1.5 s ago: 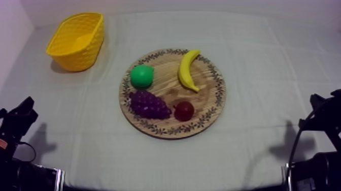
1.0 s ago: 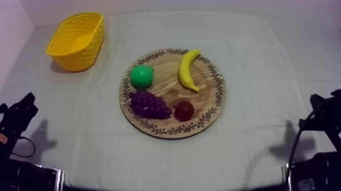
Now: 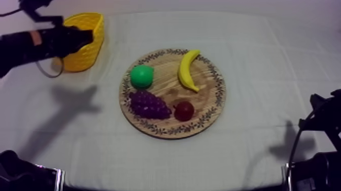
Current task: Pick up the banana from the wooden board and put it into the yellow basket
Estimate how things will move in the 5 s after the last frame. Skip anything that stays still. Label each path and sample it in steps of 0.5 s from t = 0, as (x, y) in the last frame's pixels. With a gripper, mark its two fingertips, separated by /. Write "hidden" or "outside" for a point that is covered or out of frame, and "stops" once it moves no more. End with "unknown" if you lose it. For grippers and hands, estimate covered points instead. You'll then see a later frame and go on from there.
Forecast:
robot's left gripper: (93, 40)/(93, 40) (153, 25)/(153, 25) (203, 7)/(203, 7) (193, 24)/(193, 24) (176, 44)/(176, 44) (178, 54)/(178, 54) (175, 58)/(182, 60) (173, 57)/(196, 65) (171, 55)/(202, 65) (171, 56)/(201, 65) (174, 60)/(202, 69)

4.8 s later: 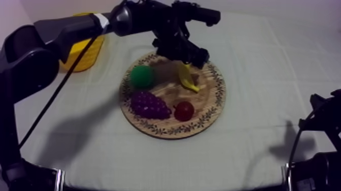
yellow banana: (186, 71) (186, 71) (186, 71) (186, 71) (186, 72) (186, 73) (187, 71) (176, 60) (145, 37) (114, 14) (86, 4)
robot's left gripper: (173, 58)/(201, 68) (175, 61)/(202, 70) (177, 61)/(201, 70) (178, 63)/(198, 70) (180, 64)/(193, 69) (181, 65)/(192, 69) (182, 65)/(192, 68) (185, 50)/(197, 54) (175, 17)/(187, 19) outside outside

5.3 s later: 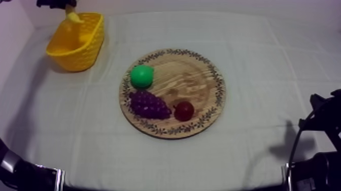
yellow banana: (71, 11) (76, 21) (80, 31) (81, 39) (83, 42) stops
robot's left gripper: (66, 9)/(76, 7) (73, 23)/(83, 21) (76, 30)/(88, 28) (77, 27)/(85, 26) outside outside (44, 39)/(45, 39) (45, 95)/(45, 95) (43, 94)/(44, 94) (37, 97)/(37, 97) (37, 100)/(37, 100)

